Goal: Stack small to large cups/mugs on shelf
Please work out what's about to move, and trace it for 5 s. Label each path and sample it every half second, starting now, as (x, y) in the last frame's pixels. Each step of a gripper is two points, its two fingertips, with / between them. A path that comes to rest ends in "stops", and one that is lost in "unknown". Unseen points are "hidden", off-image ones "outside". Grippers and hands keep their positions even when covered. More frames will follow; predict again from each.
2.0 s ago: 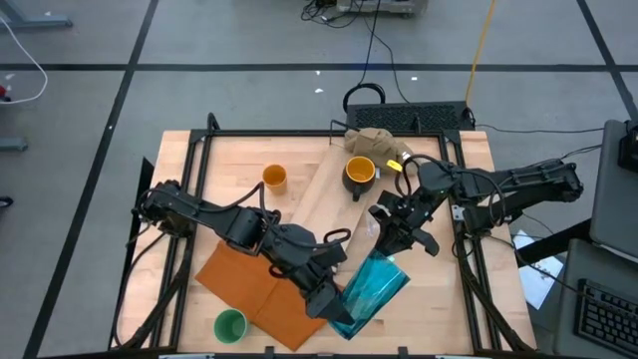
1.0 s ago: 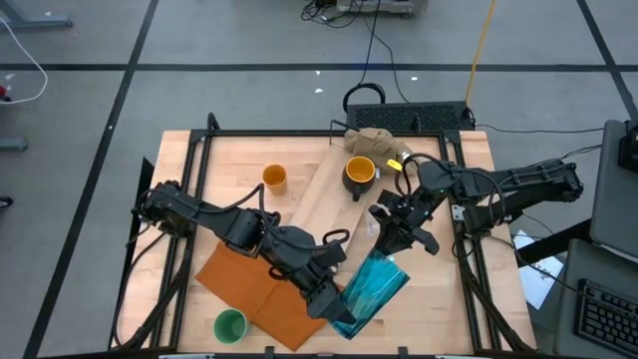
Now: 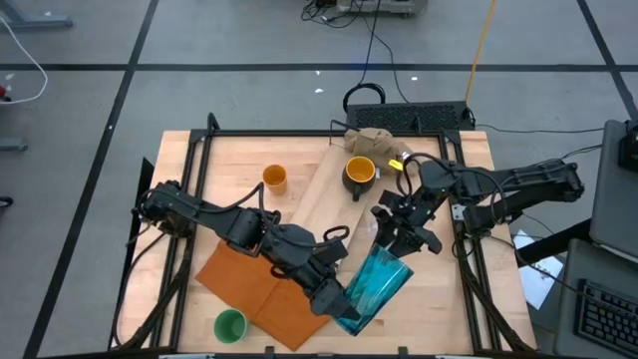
translucent teal tumbler: (374, 288) (375, 285) (374, 259) (343, 188) (314, 150) (307, 133) (328, 135) (344, 117) (336, 109) (317, 110) (294, 112)
robot's left gripper: (352, 304)/(358, 319) (354, 300)/(360, 315) (354, 268)/(361, 286) (325, 196)/(338, 215) (292, 157)/(311, 173) (284, 143)/(306, 155) (309, 144)/(327, 158) (328, 126)/(346, 140) (320, 126)/(338, 140) (317, 124)/(333, 142) (273, 116)/(291, 132)
robot's right gripper: (381, 262)/(371, 255) (398, 245)/(389, 238) (425, 229)/(416, 222) (433, 224)/(425, 217) (429, 219)/(421, 212) (428, 217)/(422, 210) (429, 214)/(422, 209) (425, 209)/(419, 204) (425, 212)/(420, 207) (427, 213)/(421, 207) (413, 214)/(407, 210)

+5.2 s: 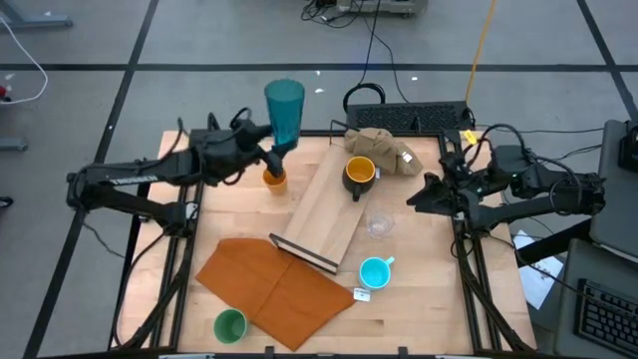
translucent teal tumbler: (285, 113) (301, 132) (315, 142) (320, 145) (325, 148) (330, 151) (336, 156) stops
robot's left gripper: (281, 125)/(295, 139) (305, 151)/(312, 165) (311, 150)/(318, 164) (320, 156)/(325, 170) (319, 157)/(325, 170) (323, 159)/(330, 173) (329, 164)/(336, 178) stops
robot's right gripper: (415, 208)/(408, 202) (417, 200)/(410, 195) (413, 192)/(407, 187) (411, 186)/(405, 182) (409, 180)/(404, 177) (411, 175)/(405, 172) stops

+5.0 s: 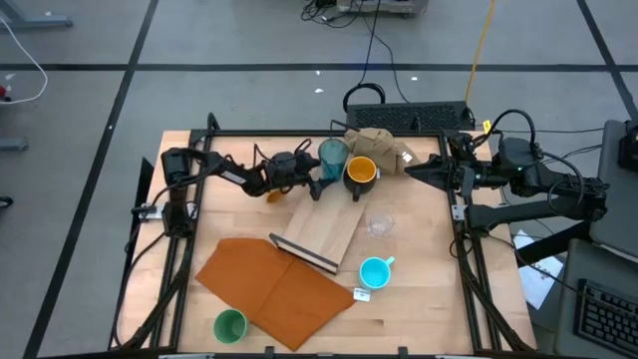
small orange cup: (278, 188) (274, 189) (275, 189) (278, 188) (282, 183) (286, 177) (289, 173) stops
robot's left gripper: (327, 162)/(336, 178) (322, 162)/(331, 180) (309, 162)/(320, 180) (285, 172)/(297, 190) (267, 174)/(282, 191) (283, 180)/(297, 198) (285, 187)/(296, 199) (282, 191)/(291, 200) (262, 172)/(272, 179) (264, 179)/(273, 185) (271, 180)/(280, 187)
robot's right gripper: (410, 173)/(405, 170) (410, 174)/(405, 171) (412, 175)/(406, 171) (415, 179)/(408, 175) (416, 183)/(408, 178) (419, 187)/(410, 182) (420, 187)/(412, 182) (422, 190)/(413, 184) (422, 194)/(413, 187) (425, 204)/(415, 197) (426, 204)/(415, 198)

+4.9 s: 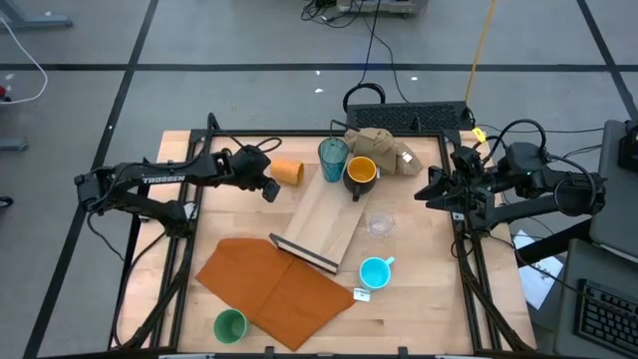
small orange cup: (286, 172) (286, 173) (287, 171) (287, 171) (285, 171) (286, 173) (286, 174) (286, 173) (279, 167) (260, 162) (240, 172)
robot's left gripper: (271, 180)/(280, 187) (274, 179)/(281, 188) (272, 166)/(282, 171) (278, 156)/(286, 161) (263, 159)/(271, 164) (271, 169)/(277, 173) (274, 179)/(281, 182) (278, 177)/(279, 178) (274, 176)/(274, 176) (255, 163)/(256, 163) (237, 181)/(237, 181)
robot's right gripper: (426, 204)/(415, 198) (425, 204)/(415, 197) (421, 212)/(410, 205) (420, 225)/(409, 219) (418, 230)/(408, 224) (419, 230)/(408, 223) (419, 230)/(408, 223) (421, 232)/(409, 226) (421, 233)/(409, 226) (416, 239)/(405, 230) (421, 245)/(408, 238)

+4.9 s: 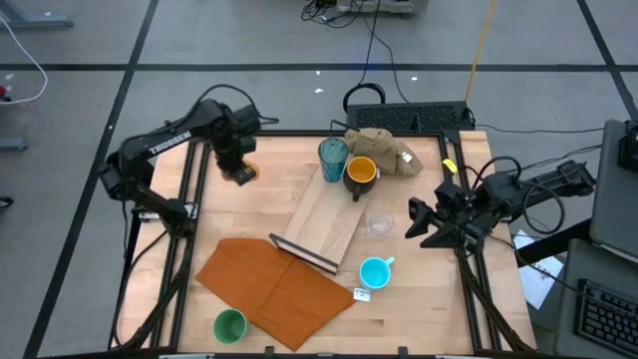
small orange cup: (240, 171) (242, 178) (243, 180) (241, 178) (242, 181) (245, 186) (247, 186) (249, 186) (249, 185) (249, 185) hidden
robot's left gripper: (237, 178)/(237, 178) (241, 189)/(241, 189) (241, 189)/(241, 189) (239, 185)/(239, 185) (239, 185)/(241, 187) (244, 188)/(246, 190) (246, 189)/(248, 191) (243, 185)/(249, 193) (249, 178)/(256, 186) (266, 162)/(267, 169) (280, 183)/(276, 194)
robot's right gripper: (420, 244)/(407, 236) (424, 245)/(410, 238) (425, 247)/(411, 240) (428, 252)/(414, 244) (429, 255)/(415, 247) (430, 256)/(416, 247) (432, 260)/(418, 251) (433, 261)/(419, 253) (436, 254)/(421, 245) (416, 226)/(406, 218) (392, 237)/(389, 229)

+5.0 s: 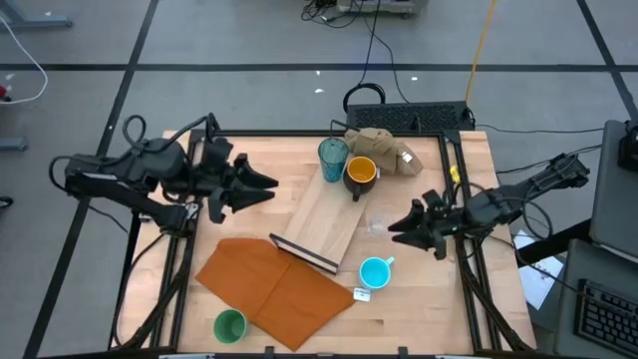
robot's left gripper: (280, 183)/(276, 194) (287, 192)/(284, 202) (277, 194)/(274, 207) (262, 187)/(258, 200) stops
robot's right gripper: (392, 237)/(389, 229) (394, 271)/(390, 263) (372, 268)/(373, 259) (380, 261)/(384, 254) (379, 268)/(384, 262) (383, 264)/(388, 258) (385, 264)/(389, 258) (393, 267)/(393, 258) (392, 263)/(390, 254) (391, 266)/(388, 257) (389, 267)/(386, 259)

